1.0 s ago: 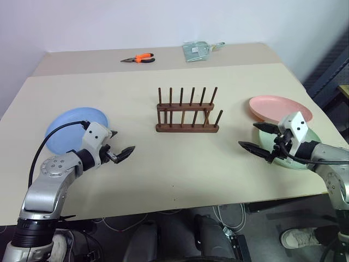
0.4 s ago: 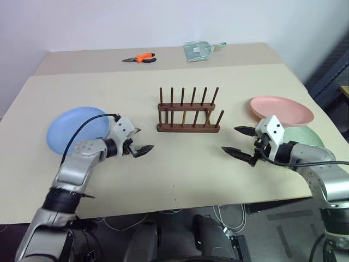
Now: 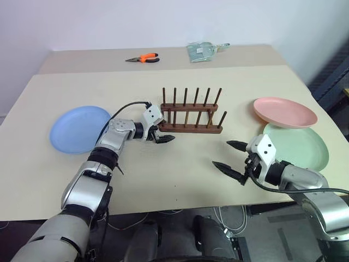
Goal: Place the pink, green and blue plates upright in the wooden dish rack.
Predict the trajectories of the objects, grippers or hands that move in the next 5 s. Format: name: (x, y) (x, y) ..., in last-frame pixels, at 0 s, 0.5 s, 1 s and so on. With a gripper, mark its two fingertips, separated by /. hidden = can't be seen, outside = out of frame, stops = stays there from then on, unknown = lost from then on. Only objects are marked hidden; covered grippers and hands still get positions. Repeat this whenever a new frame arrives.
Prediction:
wooden dish rack: (191, 114) (196, 127) (193, 134) (196, 122) (194, 116) (193, 115) (195, 114) (197, 114) stops
pink plate: (285, 112) (284, 112) (276, 110) (281, 112) (281, 111) (280, 108) (272, 93) (242, 75) (235, 66) (235, 73) (230, 91)
green plate: (296, 148) (294, 148) (288, 144) (292, 147) (292, 146) (291, 146) (293, 146) (296, 146) stops
blue plate: (81, 130) (80, 130) (73, 133) (79, 131) (79, 132) (78, 132) (79, 132) (81, 131) stops
left gripper: (176, 137)/(166, 122) (176, 151)/(171, 142) (157, 161)/(153, 150) (177, 146)/(173, 142) (181, 143)/(178, 140) (189, 148)/(186, 144) (190, 150)/(188, 147) (189, 150)/(187, 146) (189, 150)/(187, 146) (190, 150)/(187, 146) (191, 152)/(189, 148)
right gripper: (212, 162)/(226, 142) (229, 174)/(242, 152) (230, 170)/(231, 166) (221, 144)/(223, 141) (238, 132)/(240, 129) (271, 126)/(273, 121) (273, 112)/(275, 108) (243, 88)/(247, 86) (235, 75)/(239, 73) (248, 85)/(257, 82) (274, 117)/(294, 107)

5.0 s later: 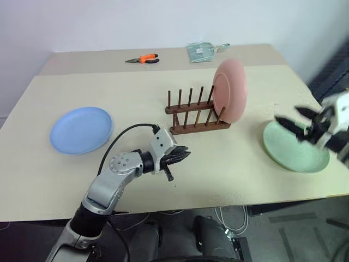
green plate: (296, 146) (294, 144) (316, 39) (246, 61) (204, 81) (203, 91) (205, 91) (204, 91) (202, 91) (199, 91) (199, 91)
blue plate: (81, 130) (80, 132) (77, 133) (77, 133) (77, 132) (79, 131) (92, 116) (121, 80) (154, 71) (155, 72) (165, 76)
left gripper: (191, 152)/(189, 148) (195, 153)/(193, 149) (195, 154)/(192, 150) (194, 153)/(191, 149) (192, 151)/(186, 143) (134, 143)/(123, 127) (64, 122)/(62, 112) (92, 86)/(90, 82) (114, 64)/(108, 64) (86, 53)/(66, 64) (129, 111)/(113, 108)
right gripper: (274, 117)/(294, 107) (268, 150)/(275, 140) (296, 51)/(310, 51) (240, 54)/(248, 54) (210, 57)/(216, 55) (201, 71)/(214, 56) (170, 115)/(180, 82) (163, 126)/(170, 91) (159, 117)/(158, 98) (158, 103)/(157, 99) (165, 87)/(167, 84)

